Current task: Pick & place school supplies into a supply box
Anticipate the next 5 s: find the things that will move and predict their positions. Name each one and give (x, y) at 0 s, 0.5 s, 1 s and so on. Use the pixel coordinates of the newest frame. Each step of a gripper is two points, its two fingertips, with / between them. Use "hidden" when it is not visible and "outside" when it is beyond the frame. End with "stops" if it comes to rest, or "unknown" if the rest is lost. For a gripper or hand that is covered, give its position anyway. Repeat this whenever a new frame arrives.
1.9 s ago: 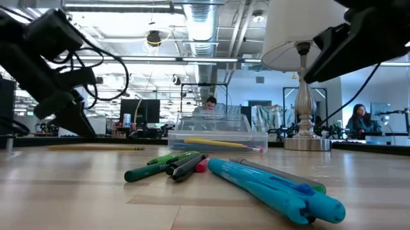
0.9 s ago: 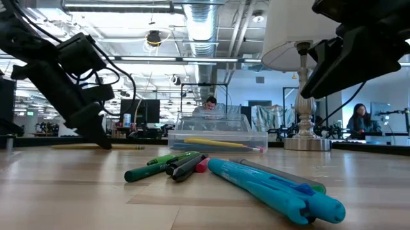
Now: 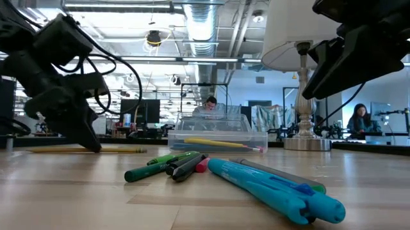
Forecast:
yellow pencil: (86, 150) (90, 151) (91, 152) (87, 153) (97, 141) (129, 116) (161, 91) (219, 99) (232, 118) (215, 132) (215, 133)
robot's left gripper: (87, 160)/(85, 160) (91, 163)/(91, 164) (93, 161)/(93, 161) (93, 155)/(93, 155) (100, 143)/(100, 143) (127, 114)/(127, 114) (168, 85)/(168, 85) (223, 94)/(223, 94) (235, 114)/(235, 114) (221, 127)/(221, 127) (220, 128)/(220, 128)
robot's right gripper: (314, 97)/(305, 97) (314, 97)/(305, 97) (314, 97)/(305, 97) (314, 97)/(305, 97) (314, 97)/(305, 97) (314, 97)/(305, 97) (314, 97)/(305, 97) (315, 98)/(305, 98) (333, 97)/(320, 97) stops

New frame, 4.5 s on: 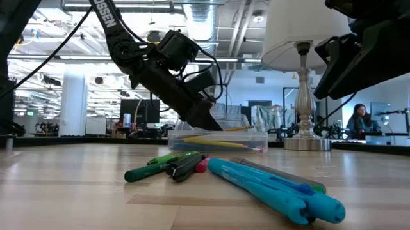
yellow pencil: (215, 132) (215, 133) (220, 141) stops
gray ballpoint pen: (277, 174) (277, 174) (277, 174) (277, 174) (277, 174) (277, 174) (277, 174) (277, 174) (277, 174) (287, 172) (304, 170)
robot's left gripper: (221, 127)/(221, 127) (220, 128)/(220, 128) (220, 127)/(221, 128) (223, 102)/(224, 103) (134, 86)/(122, 88) (91, 47)/(82, 53) (85, 53)/(74, 60) (82, 58)/(70, 64) stops
robot's right gripper: (330, 97)/(317, 97) (330, 97)/(317, 97) (330, 97)/(317, 97) (297, 95)/(289, 96) (246, 96)/(245, 105) (233, 104)/(240, 111) (245, 106)/(254, 114) (248, 147)/(257, 151) (251, 150)/(259, 153) (244, 157)/(253, 160) (273, 188)/(279, 186)

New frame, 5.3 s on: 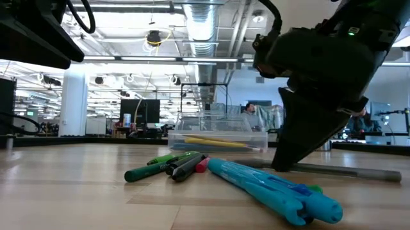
gray ballpoint pen: (314, 169) (325, 168) (324, 167) (320, 166) (315, 164) (308, 162) (294, 154) (266, 136) (239, 121) (222, 117) (219, 135)
robot's right gripper: (298, 194)/(300, 192) (302, 190)/(304, 188) (293, 182)/(293, 182) (290, 178)/(291, 178) (288, 175)/(288, 175) (281, 166)/(281, 165) (273, 156)/(273, 156) (250, 140)/(251, 140) (221, 116)/(221, 116) (212, 117)/(212, 117) (209, 123)/(210, 123)

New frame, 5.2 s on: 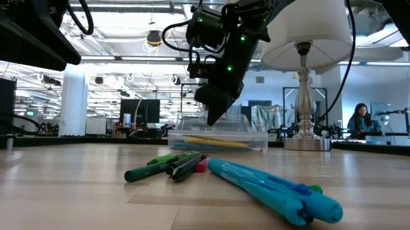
robot's left gripper: (79, 61)/(66, 67) (81, 59)/(69, 65) (106, 52)/(95, 56) (160, 105)/(157, 107) (175, 114)/(176, 113) (177, 137)/(179, 139) (183, 149)/(185, 151) (181, 154)/(183, 156) (182, 150)/(184, 152) (176, 154)/(178, 157) (168, 161)/(171, 163)
robot's right gripper: (209, 124)/(211, 123) (210, 113)/(213, 110) (254, 74)/(257, 72) (296, 63)/(299, 62) (303, 54)/(306, 54) (303, 54)/(306, 53) (303, 54)/(306, 53) stops

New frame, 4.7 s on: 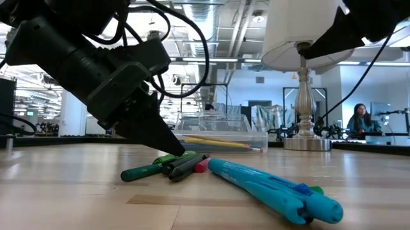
lime green pen: (174, 158) (174, 158) (167, 158) (158, 164) (165, 188) (158, 191) (158, 191) (158, 191) (138, 197) (140, 189) (120, 182)
dark green pen: (153, 169) (153, 169) (153, 169) (151, 169) (143, 171) (137, 172) (137, 172) (137, 172) (141, 171) (151, 171) (155, 171)
black tapered pen: (188, 167) (188, 167) (188, 167) (190, 167) (199, 167) stops
turquoise multicolor pen: (273, 189) (273, 189) (273, 189) (280, 188) (313, 185) (328, 182) stops
robot's left gripper: (174, 157)/(176, 159) (168, 161)/(170, 163) (159, 159)/(162, 163) (132, 163)/(131, 169) (119, 143)/(114, 150) (119, 119)/(109, 126) (121, 122)/(96, 128) (139, 147)/(112, 154) (139, 181)/(112, 192) (112, 206)/(99, 212) (65, 225)/(53, 229)

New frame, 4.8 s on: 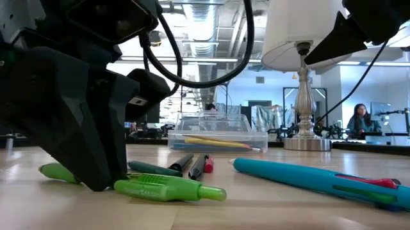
lime green pen: (131, 183) (107, 181) (82, 179) (63, 179) (51, 176) (49, 168) (48, 160) (72, 129) (149, 75) (207, 85) (213, 108)
robot's left gripper: (85, 219)/(76, 223) (53, 228)/outside (32, 224)/(19, 229) (9, 217)/outside (26, 209)/(18, 211) (42, 193)/(33, 196) (53, 162)/(48, 164) (61, 141)/(56, 143) (152, 69)/(151, 70) (211, 83)/(211, 84) (214, 106)/(215, 106)

